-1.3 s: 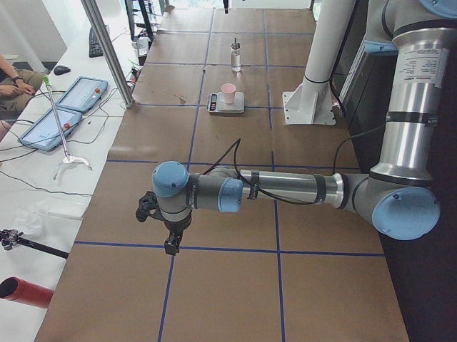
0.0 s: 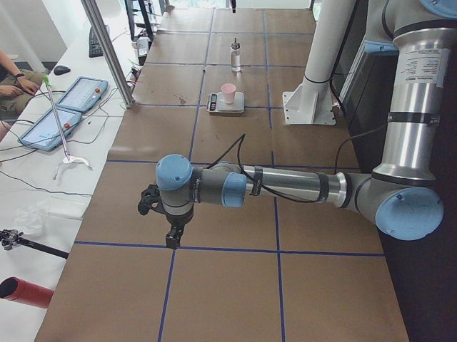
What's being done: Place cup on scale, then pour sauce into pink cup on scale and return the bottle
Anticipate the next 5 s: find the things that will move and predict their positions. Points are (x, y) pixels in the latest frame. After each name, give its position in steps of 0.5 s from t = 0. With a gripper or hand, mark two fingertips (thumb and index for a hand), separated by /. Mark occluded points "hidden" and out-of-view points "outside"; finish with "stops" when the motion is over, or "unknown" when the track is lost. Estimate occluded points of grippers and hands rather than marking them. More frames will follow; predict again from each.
human hand on the left: (20, 88)/(23, 92) (25, 91)/(27, 94) (30, 93)/(32, 97) (35, 95)/(37, 99) (35, 95)/(38, 99) (35, 95)/(38, 98) (36, 94)/(39, 98) (37, 93)/(39, 97) (38, 93)/(39, 96) (40, 88)/(41, 93) (44, 81)/(44, 87)
human hand on the right: (26, 88)/(34, 94) (34, 84)/(40, 89) (41, 79)/(46, 83) (49, 74)/(52, 77) (50, 74)/(53, 77) (50, 73)/(54, 76) (50, 72)/(54, 75) (51, 70)/(55, 73) stops
robot's left gripper: (179, 244)/(189, 219) (183, 246)/(194, 222) (184, 245)/(194, 221) (185, 241)/(195, 216) (186, 241)/(196, 216) (186, 241)/(196, 216) (188, 243)/(197, 218) stops

